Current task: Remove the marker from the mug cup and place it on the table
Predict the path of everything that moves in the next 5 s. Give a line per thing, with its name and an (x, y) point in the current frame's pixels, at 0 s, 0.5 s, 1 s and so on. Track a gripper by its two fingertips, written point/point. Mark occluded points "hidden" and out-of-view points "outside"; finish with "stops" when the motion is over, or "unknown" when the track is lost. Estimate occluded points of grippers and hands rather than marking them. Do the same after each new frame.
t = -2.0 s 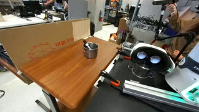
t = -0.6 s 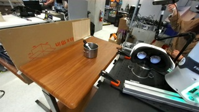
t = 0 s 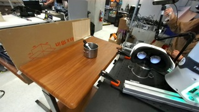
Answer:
gripper: outside (120, 2)/(112, 2) (114, 10)/(106, 12) (104, 19)/(95, 21) (100, 27)/(91, 32) (100, 30)/(91, 35) (98, 33)/(90, 40) (94, 36)/(86, 43) (91, 38)/(83, 45) (87, 41)/(84, 45) (87, 42)/(85, 44)

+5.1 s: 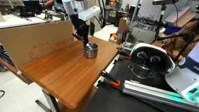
white marker with black cap: (90, 47) (90, 42) (93, 30) (101, 19) (104, 21) (105, 26) (104, 33) (103, 37) (102, 40) (102, 42) (101, 43)
gripper: (87, 42)/(85, 44) (86, 37)/(85, 38) (89, 21)/(87, 22) (98, 12)/(96, 12) (101, 15)/(100, 15) (101, 21)/(100, 22) (101, 29)/(99, 29) (100, 35)/(99, 36) (99, 37)/(98, 38) (100, 37)/(98, 39) (101, 34)/(95, 38)

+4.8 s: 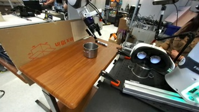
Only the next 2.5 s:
gripper: (100, 35)/(96, 39) (100, 33)/(94, 37) (98, 31)/(91, 35) (95, 22)/(88, 25) (96, 17)/(89, 20) (96, 18)/(89, 21)

